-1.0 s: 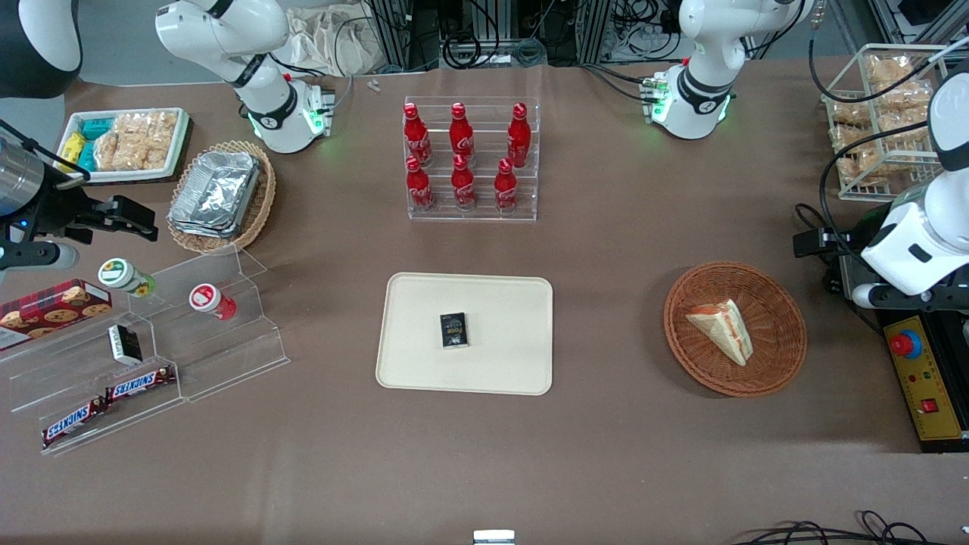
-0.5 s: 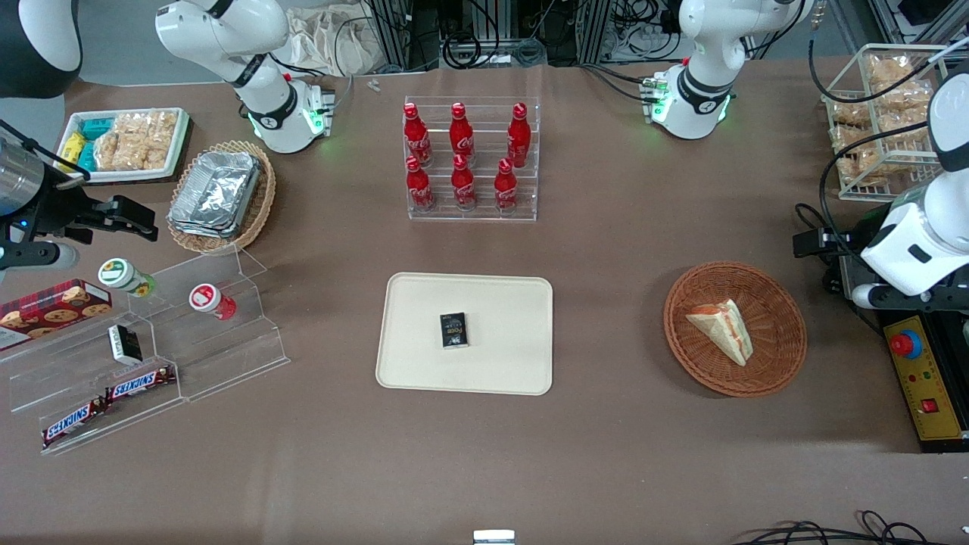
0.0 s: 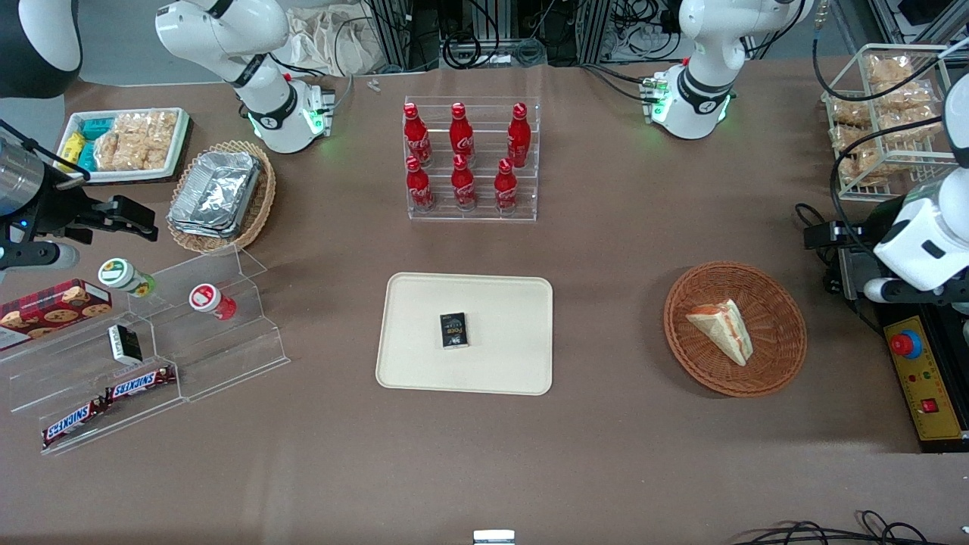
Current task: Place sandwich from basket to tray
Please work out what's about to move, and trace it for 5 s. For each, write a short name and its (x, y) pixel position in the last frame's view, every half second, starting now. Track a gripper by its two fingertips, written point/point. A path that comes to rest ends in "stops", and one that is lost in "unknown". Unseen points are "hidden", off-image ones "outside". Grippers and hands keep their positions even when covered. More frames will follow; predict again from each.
triangular wrapped sandwich: (724, 329) (724, 329) (724, 329) (724, 329) (724, 329) (724, 329) (724, 329) (730, 321) (750, 296) (775, 268) (690, 256)
gripper: (806, 248)/(866, 247) (807, 267)/(865, 265) (766, 279)/(815, 276) (744, 323)/(780, 302) (734, 342)/(761, 315) (730, 346)/(754, 319) (723, 344)/(744, 319) (730, 333)/(738, 323) (757, 300)/(765, 293) (778, 266)/(785, 262) (693, 245)/(701, 244)

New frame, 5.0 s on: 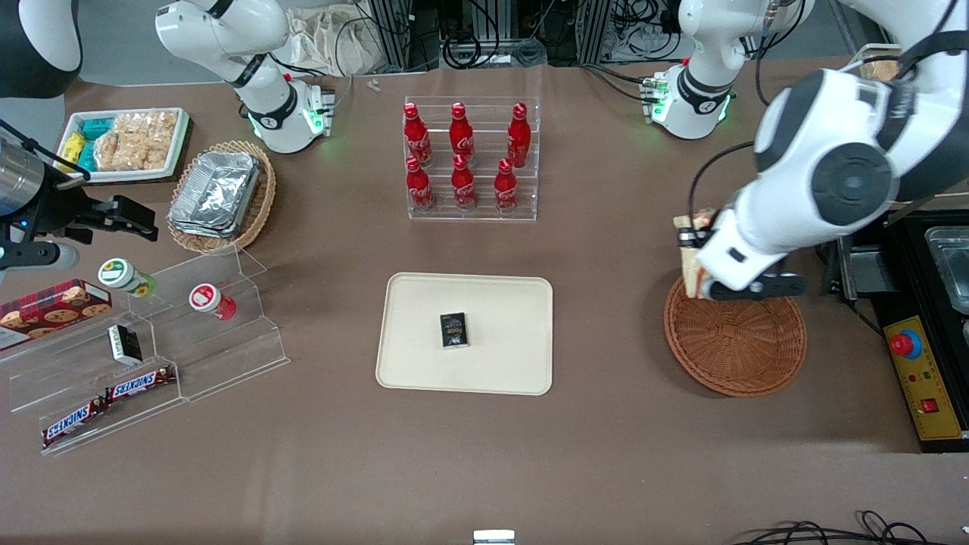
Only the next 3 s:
triangular wrapped sandwich: (697, 254) (610, 277) (557, 308) hidden hidden hidden (527, 316)
gripper: (698, 246)/(707, 245) (612, 261)/(620, 262) (560, 299)/(567, 300) (531, 312)/(537, 313) (525, 314)/(531, 315) (531, 310)/(564, 312) (584, 278)/(635, 282)

